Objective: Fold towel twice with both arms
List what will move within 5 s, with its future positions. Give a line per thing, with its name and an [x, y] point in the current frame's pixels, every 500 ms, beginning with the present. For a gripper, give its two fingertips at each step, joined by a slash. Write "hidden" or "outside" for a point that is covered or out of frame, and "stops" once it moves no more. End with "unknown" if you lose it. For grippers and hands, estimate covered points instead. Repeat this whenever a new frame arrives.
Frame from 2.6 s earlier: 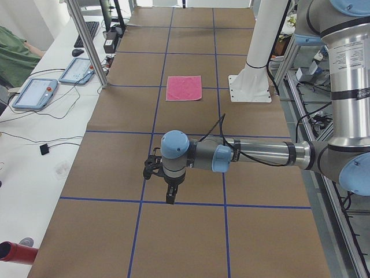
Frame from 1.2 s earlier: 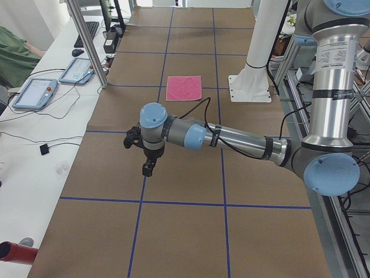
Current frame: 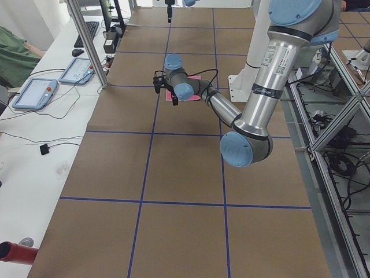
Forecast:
robot's left gripper: [175, 104]/[173, 91] [192, 98]/[188, 86] [199, 98]/[195, 87] [200, 100]/[196, 90] [201, 100]/[198, 92] [200, 99]/[198, 94] [199, 96]/[199, 96] [199, 94]/[199, 94] [194, 92]/[194, 92] [191, 92]/[191, 92] [188, 92]/[188, 92]
robot's right gripper: [170, 23]/[170, 20] [174, 36]/[175, 34] [175, 40]/[177, 38] [175, 41]/[176, 39] [175, 41]/[176, 39] [175, 41]/[177, 39] [175, 41]/[177, 39] [179, 47]/[181, 45] [182, 57]/[186, 55] [187, 65]/[191, 63] [191, 70]/[195, 68]

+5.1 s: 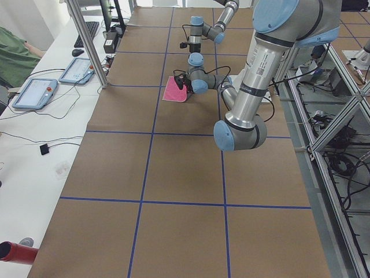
pink and grey towel: [182, 89] [181, 89] [181, 89] [181, 89] [181, 89] [181, 88] [181, 88] [180, 88] [178, 88] [175, 88] [173, 87]
robot's left gripper: [188, 92]/[188, 92] [187, 92]/[187, 92] [187, 92]/[186, 92] [186, 92]/[186, 92] [187, 92]/[187, 92] [187, 93]/[187, 93] [187, 93]/[187, 93] [187, 92]/[186, 92] [182, 91]/[182, 91] [175, 88]/[175, 88] [167, 91]/[167, 91]
robot's right gripper: [191, 71]/[196, 69] [195, 74]/[200, 72] [197, 76]/[204, 74] [198, 79]/[205, 76] [198, 80]/[203, 78] [198, 81]/[202, 80] [200, 81]/[201, 81] [199, 79]/[199, 79] [194, 76]/[194, 76] [186, 73]/[186, 73] [179, 75]/[180, 75]

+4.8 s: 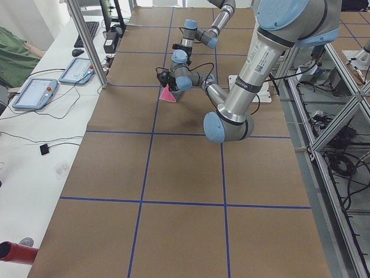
robot's left gripper: [170, 89]/[170, 89] [166, 92]/[166, 92] [165, 93]/[165, 93] [165, 95]/[165, 95] [165, 94]/[165, 94] [168, 98]/[162, 90] [166, 97]/[159, 87] [162, 96]/[154, 85] stops
robot's right gripper: [182, 74]/[182, 74] [177, 74]/[177, 74] [175, 73]/[175, 73] [173, 75]/[173, 75] [172, 75]/[172, 75] [168, 73]/[174, 73] [166, 70]/[175, 70] [171, 72]/[180, 71] [178, 74]/[187, 72] [179, 75]/[186, 73] [179, 75]/[184, 73]

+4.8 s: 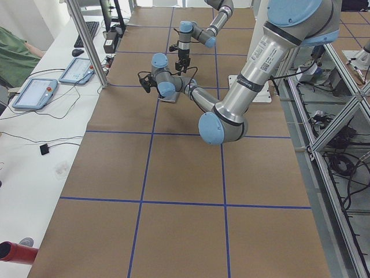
pink and grey towel: [170, 89] [170, 89] [170, 89] [170, 89] [171, 89] [172, 90] [174, 90] [179, 91] [186, 91] [190, 92] [191, 92]
robot's right gripper: [179, 75]/[185, 73] [178, 75]/[183, 73] [176, 77]/[181, 74] [176, 78]/[180, 76] [178, 78]/[180, 77] [179, 78]/[180, 78] [183, 77]/[183, 77] [191, 77]/[191, 77] [202, 82]/[202, 81] [206, 85]/[206, 85] [204, 89]/[204, 89]

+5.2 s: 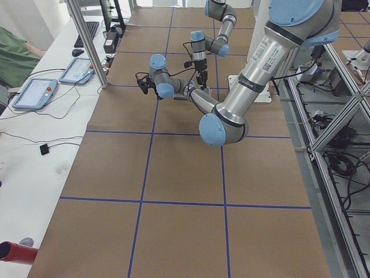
robot's left gripper: [158, 99]/[151, 88] [160, 98]/[152, 87] [172, 97]/[165, 85] [198, 99]/[191, 89] [210, 101]/[204, 91] [212, 100]/[207, 91] [213, 99]/[208, 91] [212, 99]/[208, 93] [211, 98]/[209, 94] [210, 92]/[210, 92] [202, 80]/[202, 80]
robot's right gripper: [203, 90]/[205, 88] [194, 83]/[199, 80] [175, 60]/[181, 58] [168, 51]/[173, 49] stops

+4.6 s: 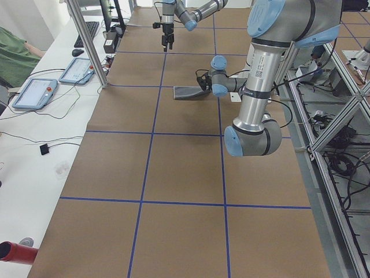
pink and grey towel: [191, 92] [188, 92] [184, 92] [180, 93] [178, 93] [177, 94] stops
robot's left gripper: [210, 88]/[210, 88] [197, 80]/[197, 80] [181, 82]/[181, 82] [178, 81]/[178, 80] [174, 83]/[173, 83] [167, 87]/[167, 86] [167, 90]/[163, 86] [166, 88]/[157, 78] [160, 88]/[153, 77] [157, 100]/[151, 87] [156, 102]/[151, 89]
robot's right gripper: [166, 52]/[171, 49] [166, 52]/[171, 50] [166, 52]/[171, 50] [166, 53]/[171, 50] [166, 53]/[171, 51] [166, 53]/[171, 51] [166, 54]/[171, 52] [166, 54]/[171, 52] [166, 64]/[169, 61] [167, 78]/[167, 75] [170, 84]/[168, 79]

